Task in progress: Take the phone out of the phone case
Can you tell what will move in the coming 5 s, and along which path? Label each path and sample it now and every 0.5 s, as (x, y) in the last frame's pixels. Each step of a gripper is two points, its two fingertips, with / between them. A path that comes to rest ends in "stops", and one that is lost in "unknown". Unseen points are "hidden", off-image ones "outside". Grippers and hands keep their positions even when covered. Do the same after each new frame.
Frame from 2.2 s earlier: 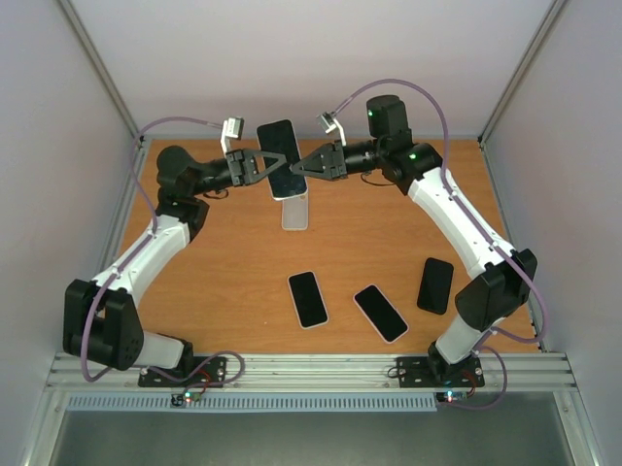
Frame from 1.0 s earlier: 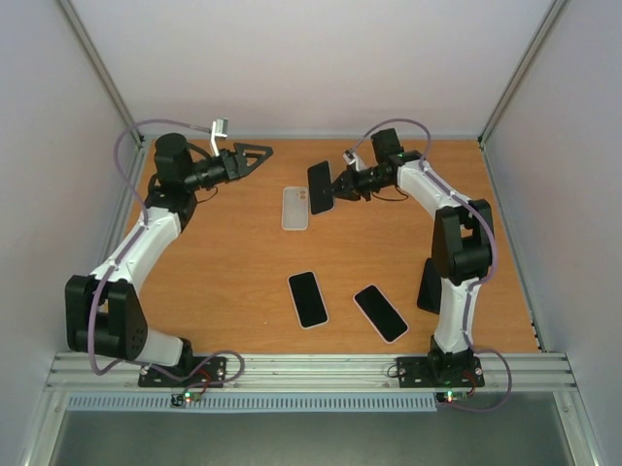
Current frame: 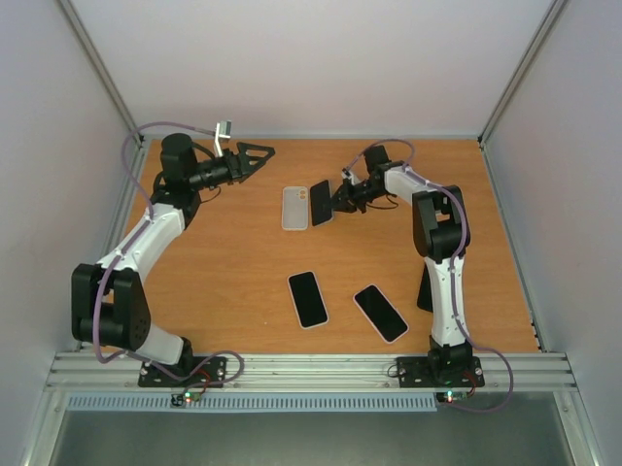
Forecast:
black phone: (308, 300) (308, 300) (308, 300) (308, 300) (308, 300) (308, 300) (308, 300) (308, 300) (312, 297) (323, 292) (323, 292)
off-white phone case: (308, 300) (308, 300) (308, 300) (308, 300) (308, 300) (308, 300) (308, 300) (308, 300) (312, 297) (323, 292) (323, 292)
robot's left gripper: (264, 158)/(273, 150) (264, 158)/(273, 150) (265, 158)/(273, 150) (264, 162)/(274, 154) (285, 199)/(305, 215) (326, 268)/(327, 304) (308, 293)/(292, 327) (312, 287)/(293, 319) (327, 280)/(309, 311) (336, 271)/(321, 301) (333, 270)/(320, 298)
robot's right gripper: (327, 207)/(328, 207) (326, 207)/(330, 210) (326, 211)/(335, 215) (321, 206)/(340, 214) (333, 199)/(357, 205) (360, 187)/(385, 194) stops

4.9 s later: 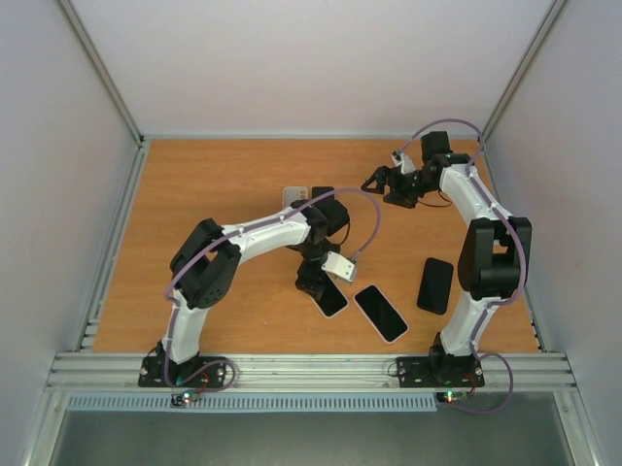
black phone: (323, 292) (323, 292) (317, 297) (316, 299) (317, 298) (314, 276) (305, 222) (301, 193) (303, 183) (309, 181) (315, 179)
off-white phone case: (323, 292) (323, 292) (317, 297) (316, 299) (317, 298) (314, 276) (305, 222) (301, 193) (303, 183) (309, 181) (315, 179)
robot's left gripper: (332, 270)/(319, 299) (329, 272)/(316, 299) (308, 280)/(296, 308) (309, 278)/(300, 310) (316, 283)/(309, 308) (307, 271)/(307, 297) (291, 217)/(307, 239) (285, 191)/(308, 206) (287, 189)/(312, 202) (285, 187)/(315, 204) (271, 193)/(292, 203)
robot's right gripper: (364, 189)/(386, 198) (363, 189)/(385, 197) (363, 188)/(384, 197) (362, 189)/(384, 198) (362, 190)/(383, 199) (369, 177)/(390, 186) (357, 168)/(374, 183) (311, 181)/(327, 190) (306, 182)/(312, 186) (315, 181)/(317, 183) (323, 170)/(324, 171)

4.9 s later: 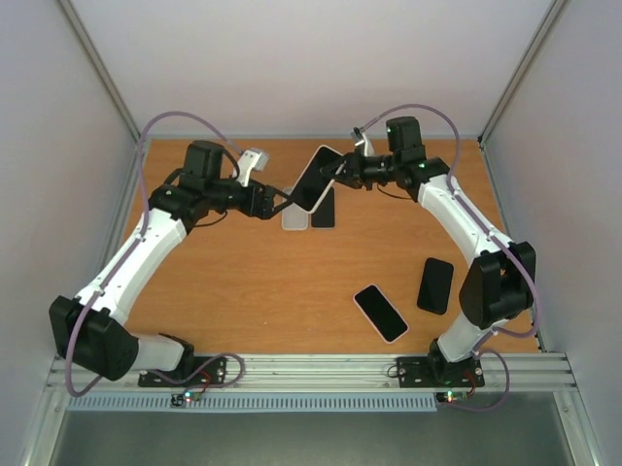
black phone: (316, 179) (312, 179) (311, 182) (311, 187) (308, 192) (304, 189) (300, 178) (300, 171) (305, 166) (308, 162) (309, 161)
off-white phone case: (316, 179) (312, 179) (311, 182) (311, 187) (308, 192) (304, 189) (300, 178) (300, 171) (305, 166) (308, 162) (309, 161)
robot's left gripper: (270, 189)/(292, 200) (285, 207)/(293, 213) (289, 207)/(291, 209) (288, 202)/(289, 203) (297, 210)/(297, 210) (294, 200)/(293, 200) (291, 185)/(291, 184) (292, 187)/(292, 186) (285, 192)/(284, 191) stops
robot's right gripper: (323, 171)/(325, 172) (319, 171)/(319, 172) (319, 173)/(319, 173) (321, 176)/(321, 176) (314, 188)/(314, 188) (312, 175)/(312, 176) (307, 160)/(307, 164) (304, 167)/(304, 168) (313, 153)/(313, 154) stops

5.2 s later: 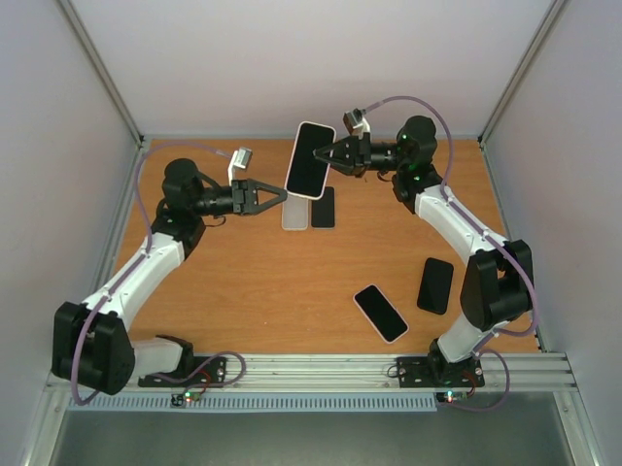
black phone: (310, 160) (308, 163) (313, 171) (326, 170) (326, 170) (326, 166) (325, 164) (325, 164) (326, 163) (326, 161) (326, 157)
off-white phone case: (310, 160) (308, 163) (313, 171) (326, 170) (326, 170) (326, 166) (325, 164) (325, 164) (326, 163) (326, 161) (326, 157)
robot's left gripper: (285, 193)/(286, 192) (284, 192)/(285, 189) (282, 191)/(283, 190) (274, 193)/(280, 195) (272, 192)/(276, 192) (276, 188)/(278, 187) (292, 197)/(293, 197) (296, 193)/(298, 193) (294, 192)/(299, 191) (293, 189)/(298, 190) (294, 186)/(298, 187)
robot's right gripper: (315, 153)/(315, 154) (314, 154)/(314, 155) (319, 163)/(319, 164) (332, 163)/(332, 163) (332, 164)/(333, 165) (332, 159)/(332, 159) (331, 156)/(332, 157) (331, 157)/(331, 157) (331, 157)/(332, 158) (331, 152)/(331, 153) (331, 149)/(330, 150)

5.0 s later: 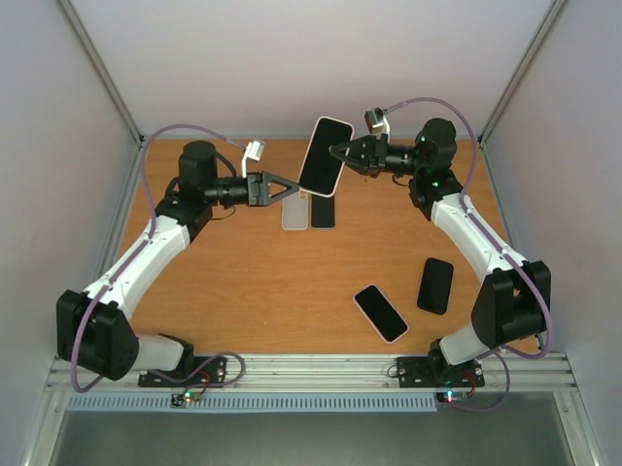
black phone: (326, 156) (326, 154) (326, 152) (318, 162) (310, 174) (307, 190) (309, 197) (308, 187) (306, 181) (300, 179) (292, 179)
off-white phone case: (326, 156) (326, 154) (326, 152) (318, 162) (310, 174) (307, 190) (309, 197) (308, 187) (306, 181) (300, 180) (292, 180)
robot's left gripper: (294, 186)/(299, 186) (295, 184)/(299, 184) (295, 183)/(299, 183) (297, 187)/(300, 187) (301, 179)/(300, 181) (298, 200)/(298, 201) (302, 212)/(302, 213) (305, 198)/(305, 198) (299, 194)/(299, 194) (291, 188)/(291, 187) (287, 189)/(288, 188)
robot's right gripper: (331, 149)/(330, 150) (331, 148)/(330, 149) (330, 147)/(330, 147) (317, 160)/(317, 160) (315, 168)/(314, 168) (310, 186)/(309, 186) (312, 196)/(312, 195) (316, 186)/(314, 187) (325, 169)/(323, 173) (331, 168)/(338, 165) (326, 177)/(340, 164)

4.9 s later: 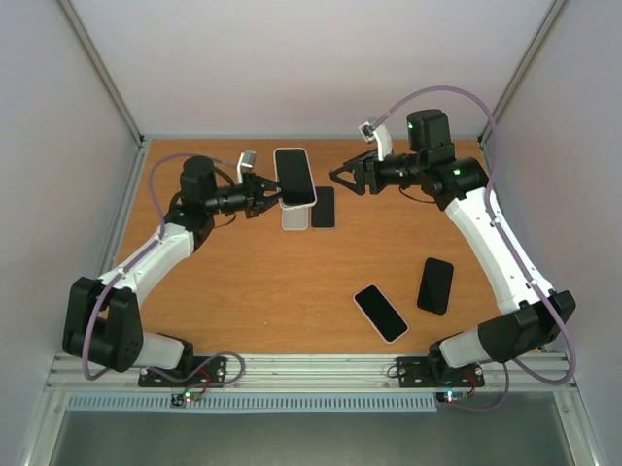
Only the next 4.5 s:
black phone: (294, 177) (287, 184) (285, 185) (284, 187) (282, 188) (283, 188) hidden hidden hidden hidden
off-white phone case: (294, 178) (287, 185) (285, 186) (284, 188) (282, 189) (283, 189) hidden hidden (282, 198) (280, 207)
robot's left gripper: (289, 189)/(290, 188) (284, 195)/(284, 194) (284, 195)/(285, 193) (284, 196)/(285, 194) (284, 196)/(284, 194) (285, 195)/(286, 193) (286, 197)/(286, 196) (284, 203)/(285, 201) (280, 210)/(281, 209) (277, 219)/(279, 218)
robot's right gripper: (332, 174)/(345, 164) (306, 195)/(318, 177) (287, 205)/(295, 186) (287, 200)/(294, 183) (288, 197)/(292, 183) (286, 194)/(289, 183) (289, 190)/(289, 189) (289, 194)/(289, 192) (297, 180)/(298, 178) (312, 168)/(313, 166)

